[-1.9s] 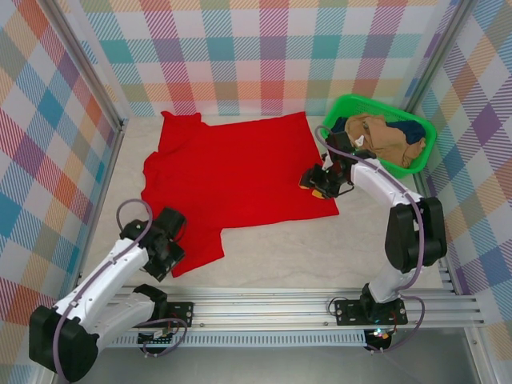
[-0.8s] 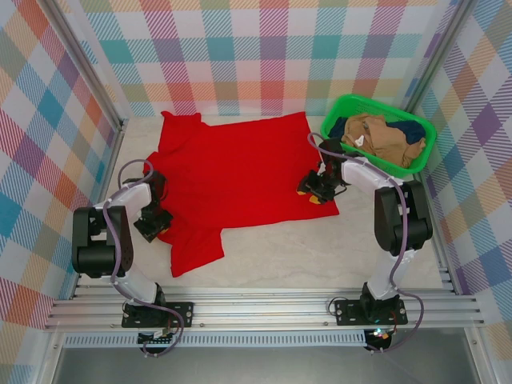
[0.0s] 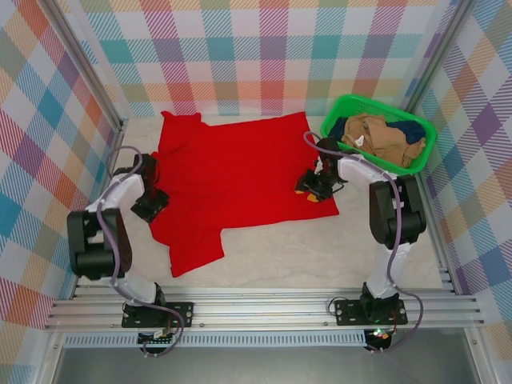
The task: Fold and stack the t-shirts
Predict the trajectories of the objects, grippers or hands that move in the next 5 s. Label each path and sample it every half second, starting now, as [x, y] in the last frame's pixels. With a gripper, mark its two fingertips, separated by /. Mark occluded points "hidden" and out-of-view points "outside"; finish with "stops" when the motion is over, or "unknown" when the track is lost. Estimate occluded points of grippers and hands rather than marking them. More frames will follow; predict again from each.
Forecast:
red t-shirt: [230, 181] [223, 185] [221, 187] [231, 182] [231, 178] [231, 178] [231, 178] [231, 178] [229, 179] [227, 182] [228, 188]
robot's left gripper: [153, 219]/[161, 211] [142, 230]/[148, 223] [161, 193]/[168, 185] [180, 170]/[187, 163] [160, 197]/[173, 187] [167, 276]/[178, 266] [174, 269]/[181, 262] [173, 260]/[173, 260] [154, 257]/[155, 257] stops
robot's right gripper: [298, 192]/[308, 198] [291, 191]/[301, 196] [293, 188]/[302, 192] [303, 183]/[312, 188] [309, 173]/[320, 179] [308, 200]/[318, 207] [309, 203]/[319, 210] [315, 206]/[325, 213] [328, 213]/[337, 222] [328, 220]/[336, 229] [329, 222]/[329, 222]

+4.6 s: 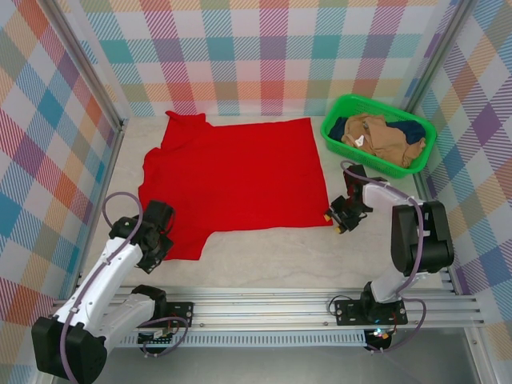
red t-shirt: [227, 182] [228, 190] [228, 197] [231, 198] [235, 188] [235, 181] [235, 178] stops
robot's left gripper: [156, 257]/[156, 257] [155, 257]/[155, 257] [158, 275]/[158, 275] [166, 259]/[166, 259] [172, 192]/[172, 192] [170, 166]/[170, 166] [165, 162]/[165, 162] [162, 154]/[162, 154] stops
robot's right gripper: [328, 220]/[335, 228] [329, 220]/[329, 221] [333, 234]/[333, 234] [338, 248]/[338, 248] [337, 229]/[337, 229] [334, 205]/[334, 205] [334, 198]/[334, 198] [333, 192]/[333, 192] [331, 190]/[331, 190] [330, 186]/[330, 186] [330, 185]/[330, 185]

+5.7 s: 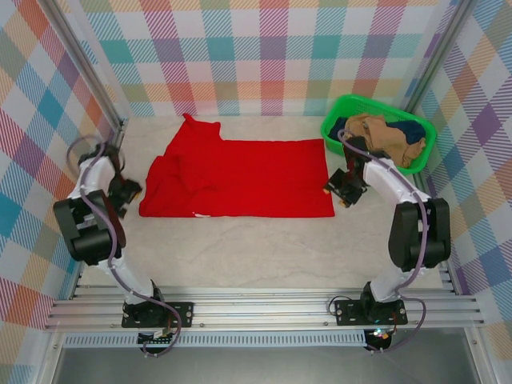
red t-shirt: [234, 174] [234, 174] [235, 175] [235, 177] [237, 183] [243, 200] stops
robot's left gripper: [127, 214]/[137, 200] [142, 221]/[144, 207] [146, 219]/[147, 212] [144, 218]/[144, 218] [139, 224]/[139, 223] [143, 249]/[144, 247] [154, 237]/[160, 230] [154, 236]/[156, 235] [159, 213]/[166, 208] [185, 219]/[196, 212] [197, 210]/[198, 209]
robot's right gripper: [328, 192]/[339, 201] [318, 210]/[328, 219] [321, 208]/[330, 216] [329, 213]/[329, 213] [332, 216]/[332, 216] [343, 235]/[343, 235] [344, 226]/[353, 231] [332, 231]/[338, 234] [330, 224]/[338, 228] [325, 221]/[334, 225] [325, 222]/[333, 226]

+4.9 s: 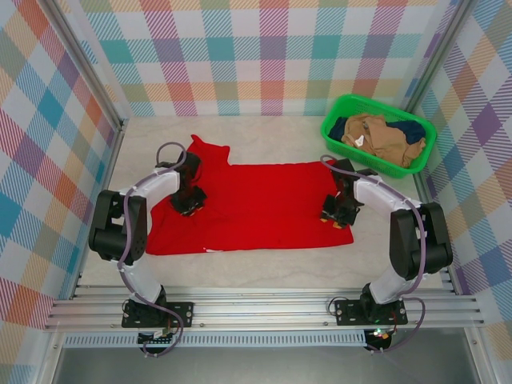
robot's left gripper: [194, 212]/[198, 210] [205, 198]/[205, 198] [210, 191]/[218, 189] [201, 195]/[210, 194] [204, 197]/[213, 195] [209, 199]/[212, 199] [215, 188]/[216, 188] [222, 190]/[224, 190] [224, 191]/[227, 191] [229, 190]/[229, 190] [241, 195]/[251, 197]

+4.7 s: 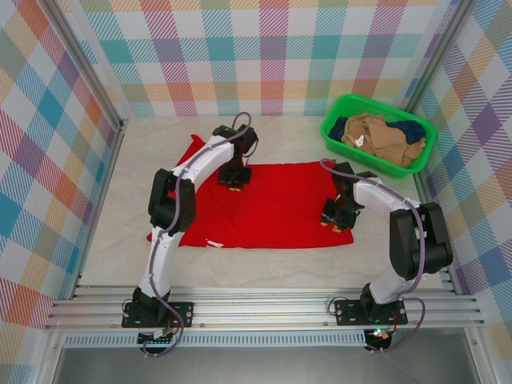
robot's left gripper: [237, 190]/[237, 190] [229, 192]/[244, 194] [144, 240]/[150, 227] [154, 249]/[157, 236] [144, 242]/[144, 242] [140, 253]/[143, 249] [145, 242]/[148, 229] [154, 251]/[153, 240] [152, 249]/[151, 243] [153, 253]/[153, 250] [145, 254]/[145, 253]
robot's right gripper: [325, 225]/[333, 228] [325, 225]/[332, 228] [309, 209]/[317, 213] [309, 215]/[316, 219] [311, 218]/[318, 221] stops

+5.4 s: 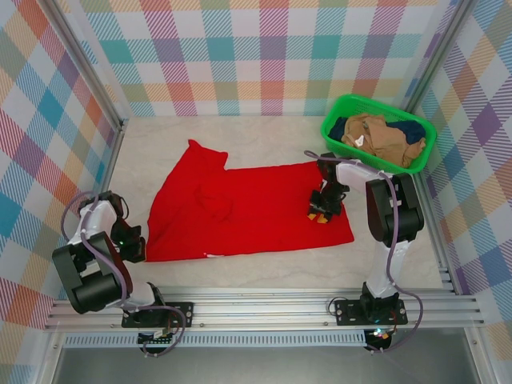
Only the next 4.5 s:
robot's left gripper: [143, 260]/[143, 260] [147, 263]/[147, 263] [149, 261]/[149, 261] [146, 248]/[146, 248] [137, 239]/[137, 239] [135, 245]/[138, 239] [148, 220]/[153, 214] [155, 229]/[158, 227] [148, 229]/[151, 228] [164, 209]/[171, 204]
robot's right gripper: [313, 219]/[319, 221] [285, 195]/[294, 198] [220, 180]/[226, 183] [221, 177]/[227, 181] [226, 174]/[232, 178] [225, 173]/[234, 177] [248, 167]/[259, 172] [298, 246]/[307, 251] [315, 247]/[324, 253] [316, 230]/[329, 236]

